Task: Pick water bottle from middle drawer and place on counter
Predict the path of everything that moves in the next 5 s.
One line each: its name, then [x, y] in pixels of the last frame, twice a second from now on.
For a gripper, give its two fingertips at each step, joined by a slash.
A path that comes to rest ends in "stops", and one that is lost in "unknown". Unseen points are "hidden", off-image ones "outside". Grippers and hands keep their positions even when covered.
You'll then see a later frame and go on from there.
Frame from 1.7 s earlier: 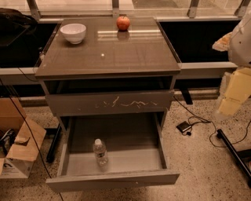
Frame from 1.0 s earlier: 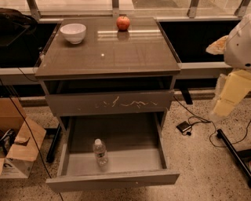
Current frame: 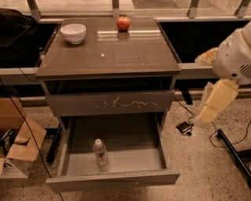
robot gripper with yellow fingers: [195, 61]/[195, 124] [180, 75]/[179, 130] [170, 84]/[168, 134] [162, 94]/[158, 139] [150, 105]/[143, 145] [140, 112]/[131, 149] [137, 114]/[126, 150] [133, 118]/[120, 153] [127, 123]/[112, 156] [121, 127]/[105, 158] [114, 130]/[99, 159]

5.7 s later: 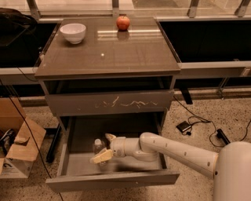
clear plastic water bottle: [100, 153] [97, 153] [97, 151] [99, 144] [103, 133] [108, 123] [111, 108] [111, 89] [111, 60] [111, 60] [112, 58]
robot gripper with yellow fingers: [105, 135]/[91, 161] [96, 138]/[86, 156] [94, 137]/[85, 151] [96, 130]/[88, 143] [99, 119]/[91, 133] [102, 107]/[95, 123] [104, 92]/[97, 110] [103, 73]/[98, 93] [102, 41]/[98, 65] [101, 43]/[97, 66] [100, 43]/[98, 65]

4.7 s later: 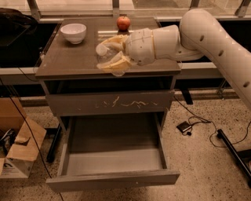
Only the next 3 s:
clear plastic water bottle: [111, 60] [112, 57] [112, 54] [112, 52] [111, 49] [108, 49] [107, 49]
robot gripper with yellow fingers: [100, 44]/[97, 67] [100, 42]/[99, 64] [100, 41]/[100, 62] [100, 42]/[102, 61] [100, 42]/[102, 59] [97, 40]/[99, 59] [97, 38]/[100, 59]

